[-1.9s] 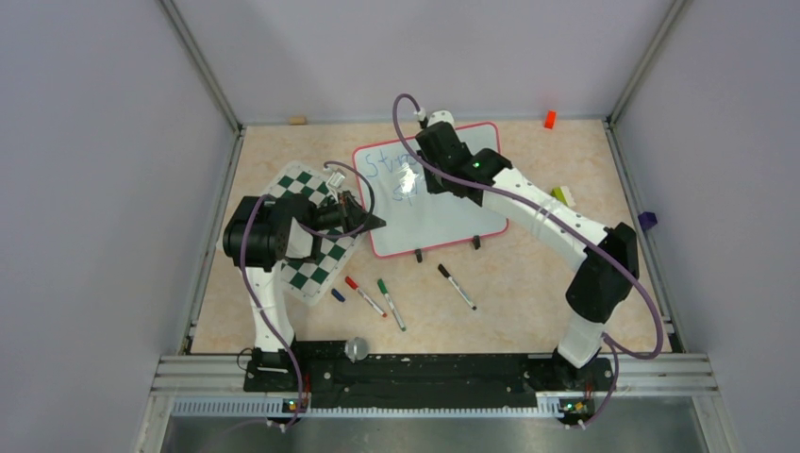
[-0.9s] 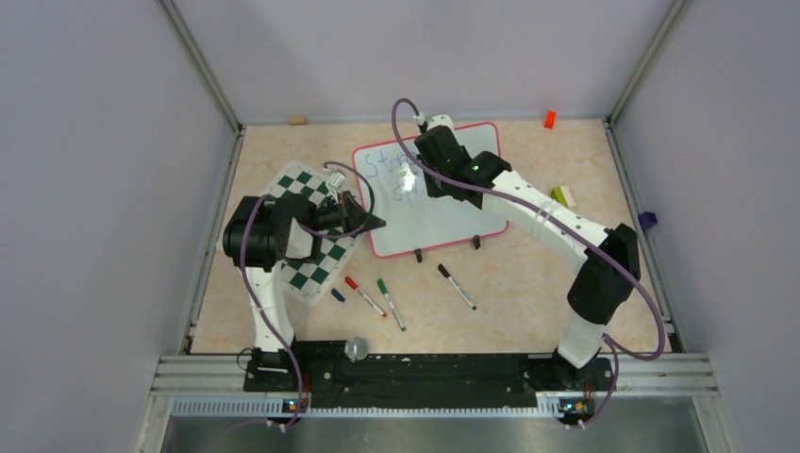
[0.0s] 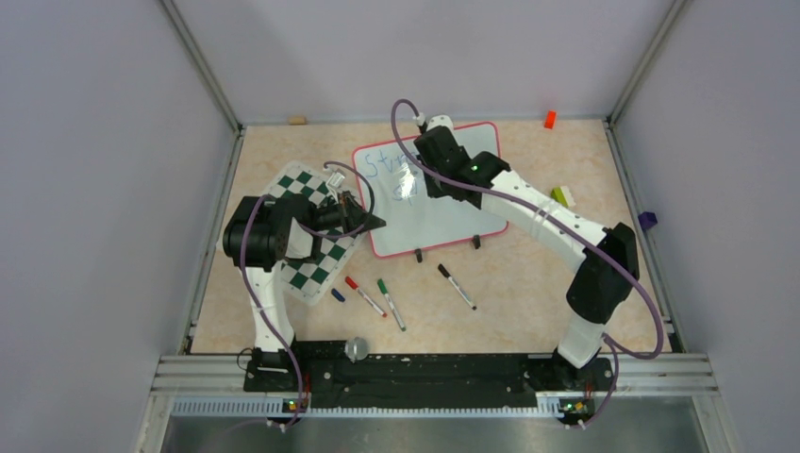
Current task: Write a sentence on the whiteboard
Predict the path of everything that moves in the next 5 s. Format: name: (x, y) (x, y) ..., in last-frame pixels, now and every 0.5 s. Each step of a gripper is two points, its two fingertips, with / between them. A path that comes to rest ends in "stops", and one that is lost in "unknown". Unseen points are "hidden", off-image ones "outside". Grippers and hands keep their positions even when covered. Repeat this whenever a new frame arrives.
robot's right gripper: (435, 184)/(437, 183) (436, 185)/(437, 185) (440, 182)/(441, 182) (442, 184)/(443, 184) (451, 191)/(452, 191) (450, 189)/(451, 188) (445, 180)/(447, 179) stops

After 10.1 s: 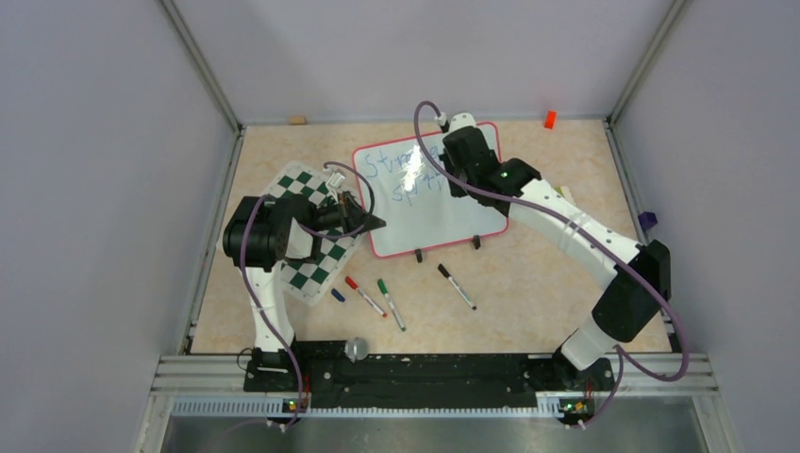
robot's right gripper: (457, 179)/(458, 179) (454, 182)/(455, 181) (455, 183)/(456, 182) (459, 183)/(460, 182) (456, 178)/(458, 178) (453, 171)/(454, 170) (454, 178)/(455, 178) (456, 190)/(458, 190) (459, 193)/(461, 192) (460, 186)/(462, 185) (444, 210)/(445, 210)

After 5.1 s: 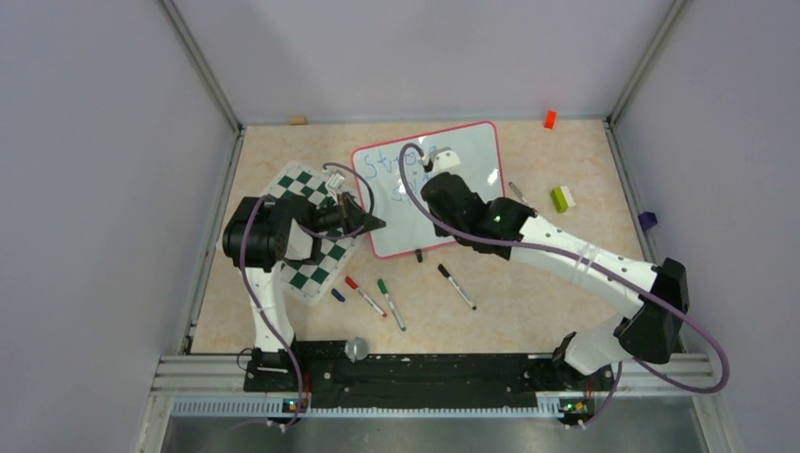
robot's right gripper: (440, 213)/(441, 213) (424, 225)/(425, 225) (414, 230)/(415, 229) (407, 228)/(409, 228) (410, 219)/(412, 219) (414, 217)/(415, 216) (414, 217)/(415, 216) (412, 218)/(414, 217) (413, 221)/(415, 220) (416, 225)/(418, 224) (417, 219)/(419, 218)

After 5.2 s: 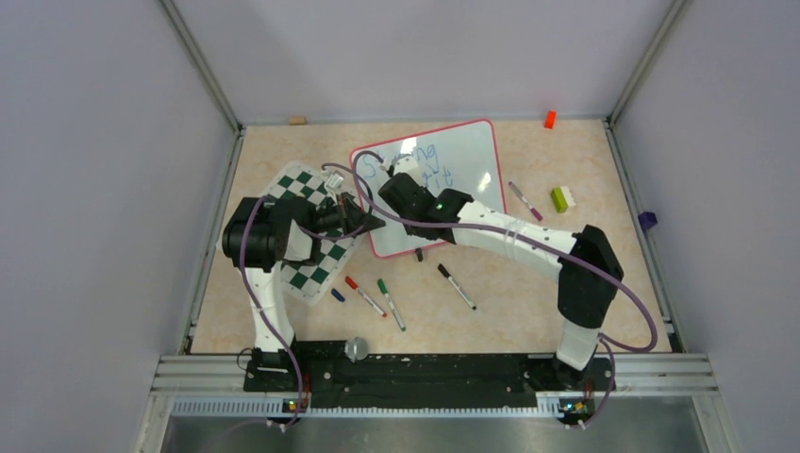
robot's right gripper: (417, 217)/(418, 216) (420, 221)/(421, 220) (423, 221)/(424, 221) (424, 208)/(426, 208) (429, 201)/(431, 201) (427, 204)/(428, 204) (426, 205)/(428, 204) (428, 204)/(430, 203) (427, 204)/(428, 204) (432, 209)/(434, 208) (433, 213)/(435, 213)

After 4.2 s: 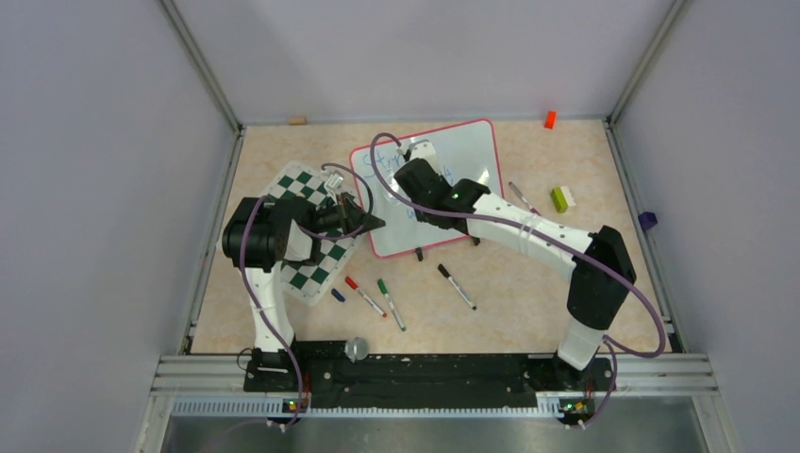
robot's right gripper: (427, 204)/(429, 204) (433, 213)/(435, 212) (433, 212)/(435, 212) (429, 208)/(430, 208) (430, 213)/(432, 212) (432, 219)/(434, 219) (440, 203)/(442, 203) stops

